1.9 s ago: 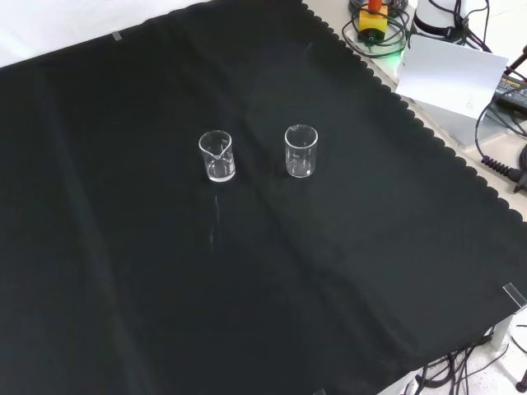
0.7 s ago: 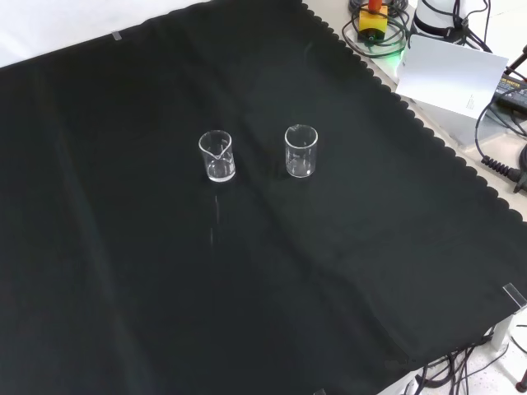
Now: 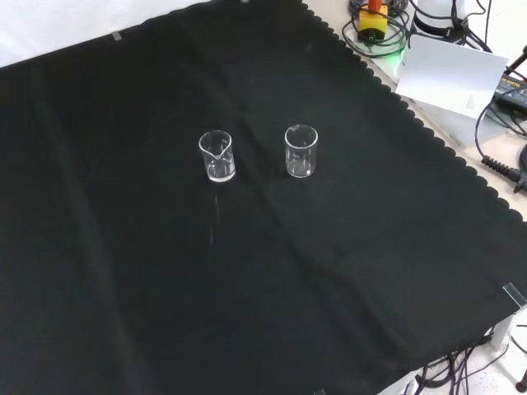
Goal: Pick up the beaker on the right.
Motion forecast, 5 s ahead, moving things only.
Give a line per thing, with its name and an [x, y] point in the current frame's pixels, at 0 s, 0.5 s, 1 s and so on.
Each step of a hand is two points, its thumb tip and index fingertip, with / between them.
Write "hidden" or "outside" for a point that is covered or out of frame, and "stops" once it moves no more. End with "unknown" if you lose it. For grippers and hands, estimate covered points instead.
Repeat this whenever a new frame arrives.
white and black robot hand: outside [226, 58]/[170, 53] [217, 72]/[158, 63] [225, 93]/[164, 90] [232, 111]/[169, 113] [237, 117]/[173, 121] [243, 123]/[176, 129] [244, 126]/[178, 133] [246, 128]/[181, 138] [246, 133]/[182, 144] [242, 142]/[178, 153]

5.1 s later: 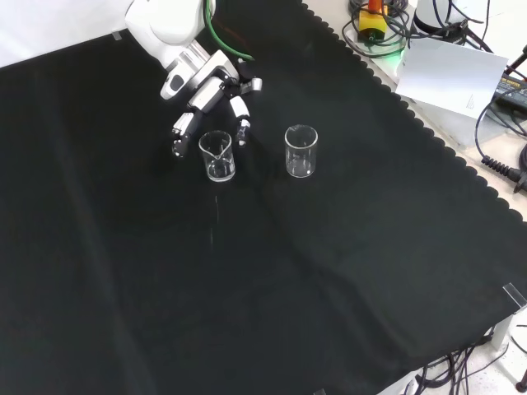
clear glass beaker: [217, 156] [217, 156] [218, 156] [219, 156] [219, 156] [219, 156] [219, 156] [221, 158] [224, 159] [229, 159] [227, 152]
white and black robot hand: [241, 143]/[178, 155] [243, 148]/[181, 161] [245, 151]/[184, 166] [245, 152]/[186, 167] [244, 153]/[186, 166] [244, 155]/[187, 166] [244, 156]/[190, 167] [247, 158]/[194, 170] [249, 160]/[196, 174] [253, 162]/[207, 174] [251, 157]/[207, 166]

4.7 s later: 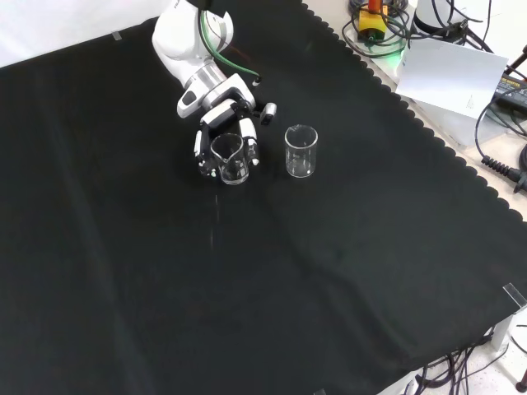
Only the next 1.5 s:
clear glass beaker: [231, 159] [225, 148] [219, 138] [215, 129]
white and black robot hand: [254, 162]/[211, 174] [249, 153]/[204, 162] [244, 144]/[197, 150] [240, 137]/[192, 140]

